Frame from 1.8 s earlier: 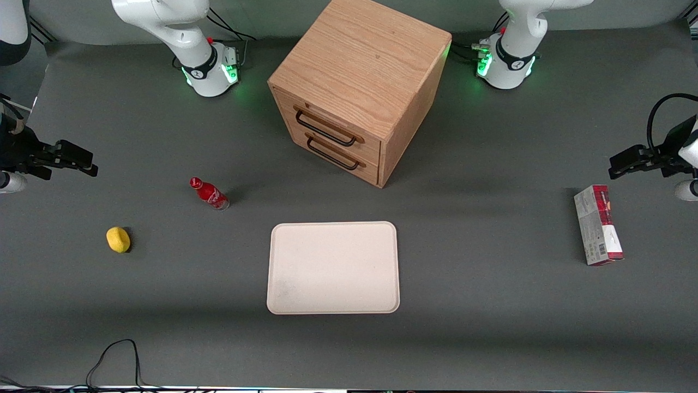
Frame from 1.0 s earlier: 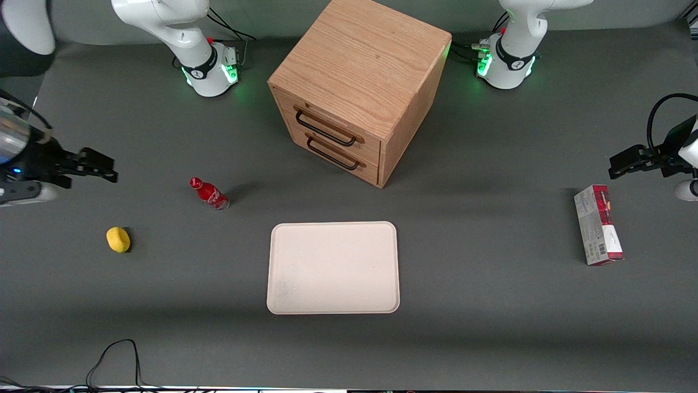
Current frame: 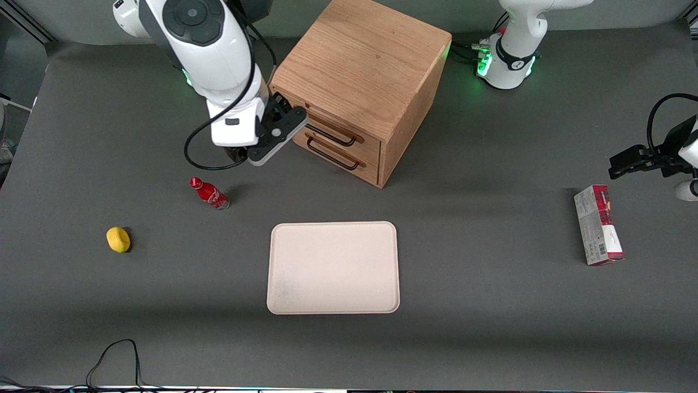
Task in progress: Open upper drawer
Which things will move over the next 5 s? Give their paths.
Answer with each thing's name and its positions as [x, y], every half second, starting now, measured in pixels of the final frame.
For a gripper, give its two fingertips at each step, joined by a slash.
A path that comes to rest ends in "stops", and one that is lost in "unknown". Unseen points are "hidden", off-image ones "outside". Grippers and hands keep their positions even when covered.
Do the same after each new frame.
wooden upper drawer with black handle: [350, 94] [350, 94] [350, 94] [350, 94] [350, 94] [350, 94] [350, 94] [349, 95] [347, 99] [340, 109] [334, 118]
gripper: [253, 158]/[283, 131] [283, 142]/[307, 112] [298, 135]/[319, 103] [303, 147]/[322, 115] [304, 157]/[322, 126] [305, 160]/[323, 131] [307, 162]/[324, 134] [307, 164]/[324, 135] [305, 169]/[322, 141] [297, 179]/[315, 151] [287, 196]/[305, 167]

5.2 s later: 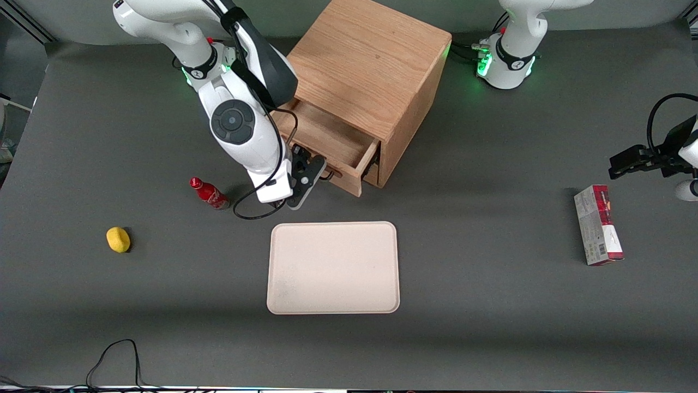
wooden upper drawer with black handle: [332, 122] [321, 138] [314, 149] [306, 162] stops
gripper: [286, 199]/[305, 170] [273, 213]/[294, 185] [264, 224]/[286, 196] [250, 236]/[273, 208] [250, 238]/[273, 210] [218, 234]/[247, 203] [148, 215]/[190, 194] [74, 213]/[120, 204] [55, 195]/[97, 188] [59, 188]/[102, 184] [53, 187]/[95, 185]

